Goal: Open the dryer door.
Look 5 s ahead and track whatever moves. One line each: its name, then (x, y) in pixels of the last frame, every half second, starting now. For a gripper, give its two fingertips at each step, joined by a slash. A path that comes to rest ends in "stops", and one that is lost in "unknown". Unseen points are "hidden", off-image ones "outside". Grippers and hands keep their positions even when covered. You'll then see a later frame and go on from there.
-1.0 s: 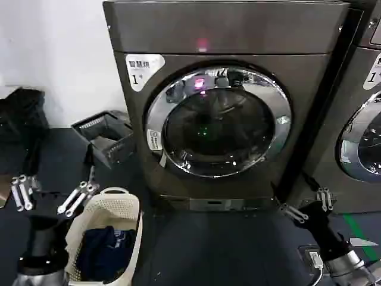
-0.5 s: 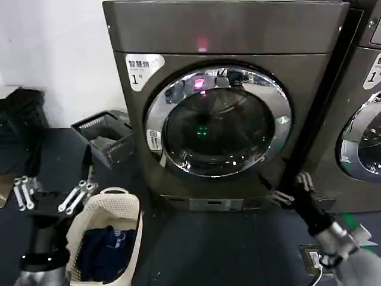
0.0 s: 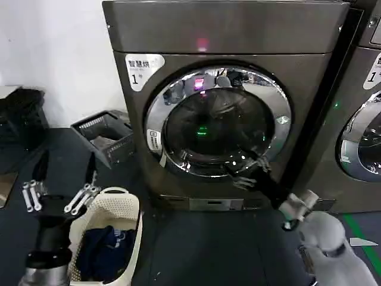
round chrome-rimmed dryer door: (218, 122) (218, 122) (218, 122) (218, 122) (218, 122) (218, 125) (218, 135) (224, 151) (236, 161) (248, 172) (261, 180)
left gripper: (47, 150)/(93, 152) (68, 165)/(107, 172) (77, 181)/(110, 188) (74, 185)/(104, 192) (71, 186)/(99, 195) (71, 183)/(96, 193) (71, 173)/(93, 180) (87, 163)/(105, 170) (133, 163)/(148, 175) (178, 164)/(191, 180) (224, 182)/(231, 203)
right gripper: (223, 165)/(240, 146) (188, 163)/(208, 142) (176, 156)/(198, 136) (158, 153)/(178, 134) (150, 157)/(167, 136) (147, 164)/(163, 142) (152, 189)/(165, 165) (179, 221)/(179, 188) (225, 224)/(226, 193) (271, 228)/(274, 199) outside

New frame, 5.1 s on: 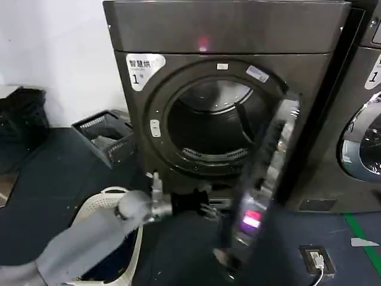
round chrome-rimmed dryer door: (264, 181) (329, 188) (352, 178) (355, 171) stops
left gripper: (233, 187)/(239, 209) (264, 189)/(276, 214) (304, 188)/(321, 213) (320, 172)/(340, 195) (287, 158)/(308, 179) (255, 143)/(276, 163) (194, 163)/(206, 188) (134, 183)/(139, 209) (98, 190)/(94, 215) (80, 195)/(74, 221) (81, 198)/(74, 222)

